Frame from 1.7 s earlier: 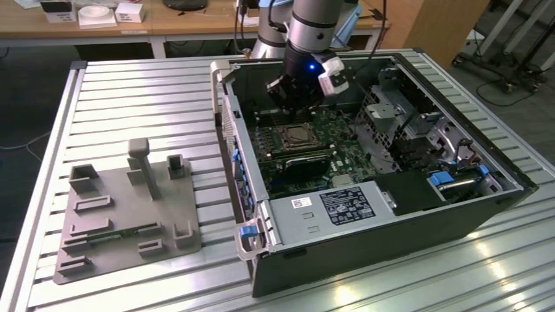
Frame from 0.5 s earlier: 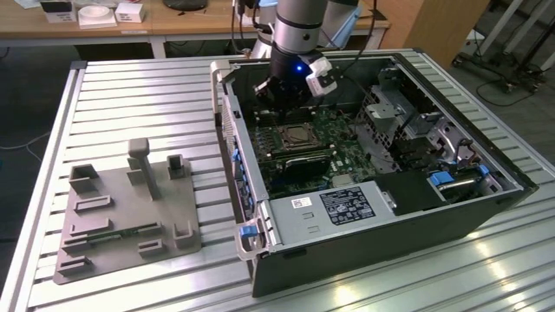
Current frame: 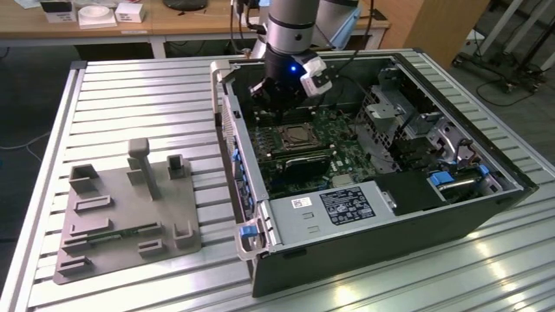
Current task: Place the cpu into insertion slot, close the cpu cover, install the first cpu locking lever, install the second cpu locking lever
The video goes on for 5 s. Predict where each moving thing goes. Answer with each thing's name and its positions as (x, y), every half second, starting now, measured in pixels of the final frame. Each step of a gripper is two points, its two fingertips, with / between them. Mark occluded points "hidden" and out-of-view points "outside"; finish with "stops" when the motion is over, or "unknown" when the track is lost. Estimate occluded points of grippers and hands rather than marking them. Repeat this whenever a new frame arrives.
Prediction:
gripper: (277, 125)/(277, 125) (275, 124)/(275, 124) (275, 122)/(274, 123) (273, 122)/(273, 122) (270, 122)/(270, 122) (268, 122)/(268, 122) (268, 122)/(268, 122) (267, 122)/(267, 122) (267, 120)/(266, 120) (266, 118)/(266, 118) (265, 116)/(265, 116)

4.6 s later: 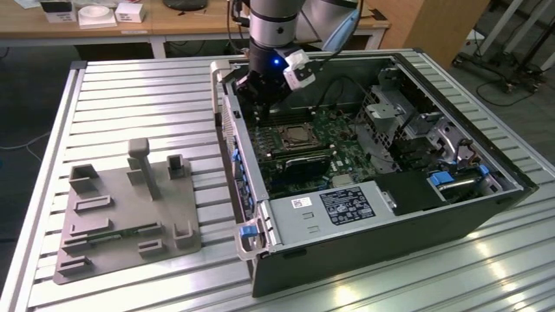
metal cpu locking lever: (270, 120) (270, 120) (270, 120) (271, 119) (274, 117) (278, 116) (282, 116) (287, 117) stops
gripper: (266, 118)/(265, 118) (265, 115)/(265, 115) (264, 114)/(264, 114) (266, 113)/(266, 113) (271, 113)/(270, 113) (275, 112)/(275, 112) (279, 111)/(279, 111) (283, 111)/(283, 111) stops

